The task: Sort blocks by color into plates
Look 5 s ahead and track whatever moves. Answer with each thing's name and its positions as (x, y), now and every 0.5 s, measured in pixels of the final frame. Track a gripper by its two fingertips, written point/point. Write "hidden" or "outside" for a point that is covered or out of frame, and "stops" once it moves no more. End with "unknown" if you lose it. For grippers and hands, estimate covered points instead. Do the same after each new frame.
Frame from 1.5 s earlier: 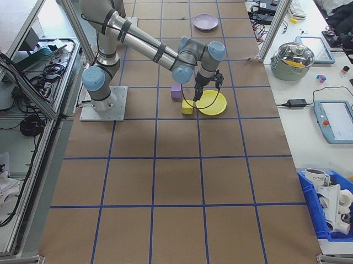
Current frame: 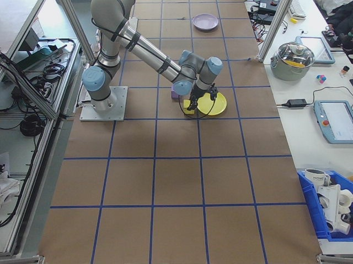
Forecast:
yellow block: (189, 107) (200, 104) (212, 101) (217, 100) stops
purple block: (176, 91) (176, 91) (176, 91) (176, 91) (176, 91) (176, 91) (176, 91) (176, 91) (179, 87) (184, 79) (188, 71)
robot's right gripper: (190, 107)/(190, 107) (205, 95)/(205, 95) (216, 94)/(216, 94) (215, 91)/(216, 102) (214, 86)/(215, 97) (202, 77)/(203, 88) (185, 81)/(185, 92) (177, 83)/(177, 94) (173, 90)/(173, 90) (177, 85)/(177, 85) (185, 68)/(185, 68)

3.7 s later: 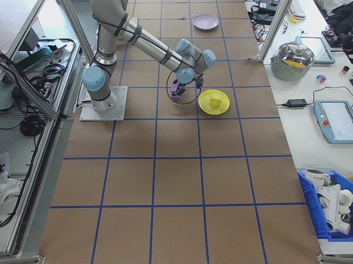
purple block: (176, 91) (181, 84) (186, 76) (187, 66) (184, 54) (181, 42) (180, 45) (179, 47) stops
robot's left gripper: outside outside outside outside outside outside outside outside outside/(188, 3) (186, 15)/(181, 22) (187, 29)/(178, 35)
robot's right gripper: (174, 87)/(174, 93) (173, 89)/(173, 89) (181, 80)/(181, 80) (185, 56)/(185, 56) (182, 41)/(182, 41) (180, 37)/(177, 43) (180, 36)/(176, 45) (185, 32)/(180, 41) (190, 40)/(188, 50) (193, 48)/(195, 59) (194, 46)/(197, 56)

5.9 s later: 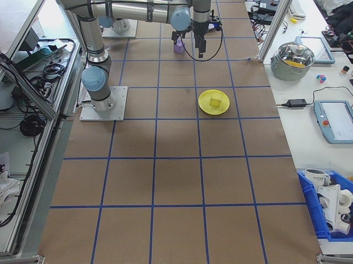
robot's left gripper: (184, 40)/(176, 45) (183, 43)/(175, 48) (179, 48)/(178, 48) (180, 45)/(180, 45) (190, 21)/(190, 21) (200, 5)/(200, 5) (206, 8)/(206, 8) (207, 13)/(207, 14) (207, 12)/(206, 18) (206, 5)/(206, 11) outside

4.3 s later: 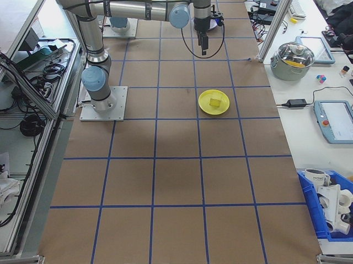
robot's left gripper: (207, 9)/(206, 15) outside/(203, 3) outside outside outside stops
robot's right gripper: (201, 45)/(204, 54) (201, 46)/(205, 55) (201, 46)/(204, 55) (202, 44)/(206, 53) (207, 47)/(211, 56) (209, 51)/(213, 60) (210, 49)/(213, 58) (210, 48)/(214, 57) (210, 46)/(214, 55) (210, 44)/(213, 53) (209, 43)/(213, 51)

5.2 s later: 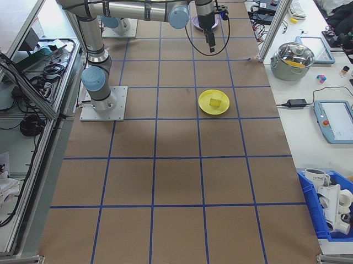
robot's right gripper: (209, 43)/(212, 51) (209, 43)/(212, 51) (209, 43)/(213, 52) (209, 43)/(212, 52) (209, 44)/(213, 53) (208, 45)/(213, 53) (206, 40)/(211, 48) (204, 35)/(208, 46) (202, 37)/(206, 47) stops

